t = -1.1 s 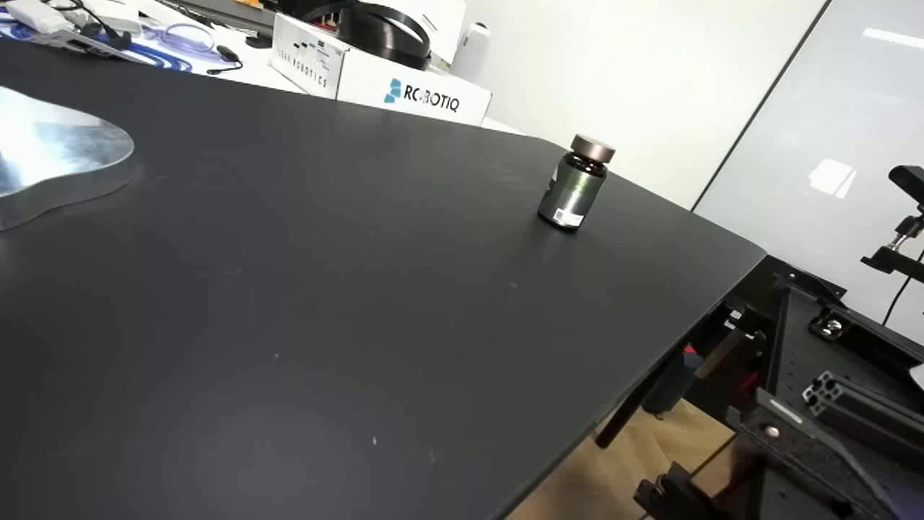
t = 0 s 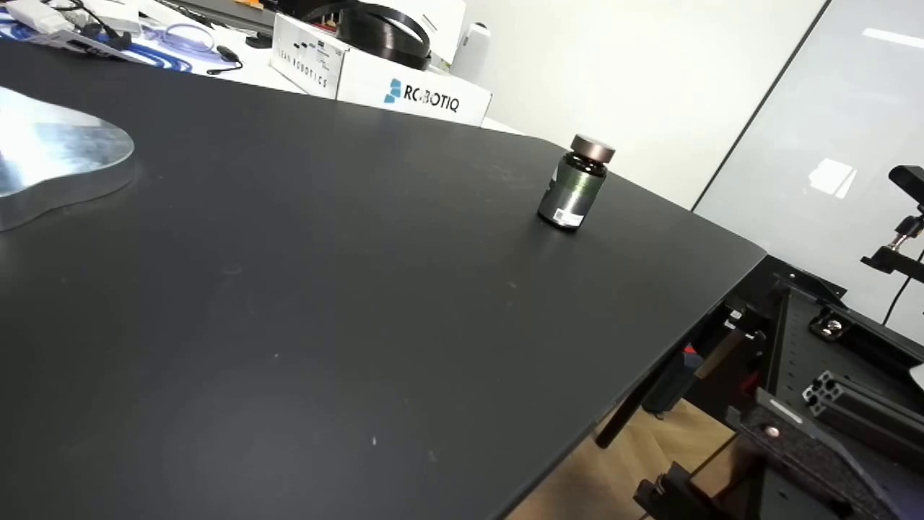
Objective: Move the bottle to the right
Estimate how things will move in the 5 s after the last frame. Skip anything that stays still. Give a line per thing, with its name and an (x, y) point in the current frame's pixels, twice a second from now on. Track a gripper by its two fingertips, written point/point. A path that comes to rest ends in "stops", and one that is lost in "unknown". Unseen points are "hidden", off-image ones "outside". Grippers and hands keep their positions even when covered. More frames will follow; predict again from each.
green bottle with metallic cap: (576, 183) (576, 183) (576, 183) (576, 183) (576, 183) (576, 183) (577, 183) (577, 183) (577, 183) (577, 183) (593, 167)
gripper: outside outside (700, 44)/(696, 18) (649, 87)/(644, 73) (622, 127)/(612, 122) (600, 141)/(589, 138) (599, 146)/(586, 144) (609, 154)/(596, 156) (604, 153)/(592, 155) (596, 157)/(583, 159) (591, 160)/(581, 163)

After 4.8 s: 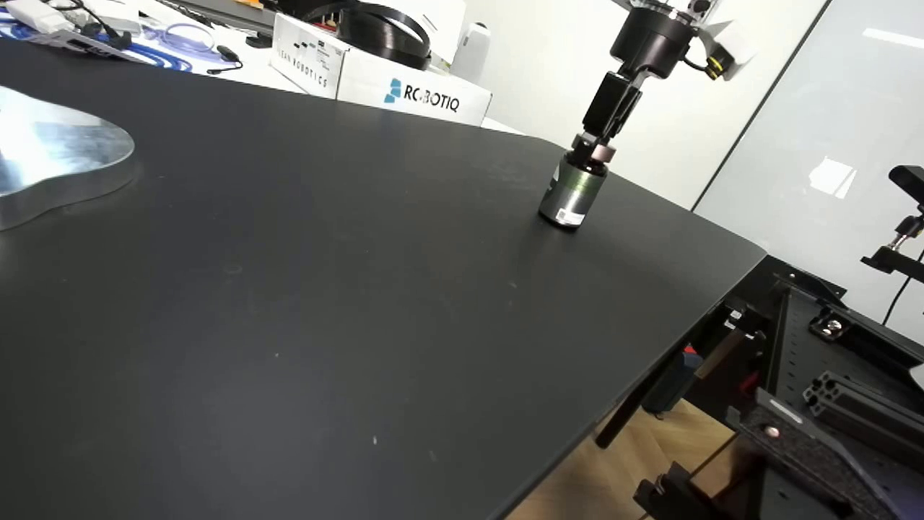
green bottle with metallic cap: (576, 182) (617, 144) (659, 105) (694, 90) (726, 107) (735, 126) (735, 144) (734, 162) (720, 183) (708, 199) (707, 199)
gripper: (588, 160)/(578, 163) (613, 140)/(604, 140) (671, 87)/(661, 78) (706, 77)/(694, 67) (740, 92)/(725, 85) (748, 105)/(735, 100) (749, 113)/(735, 107) (750, 150)/(734, 144) (738, 176)/(720, 171) (723, 188)/(705, 184) (739, 172)/(715, 167)

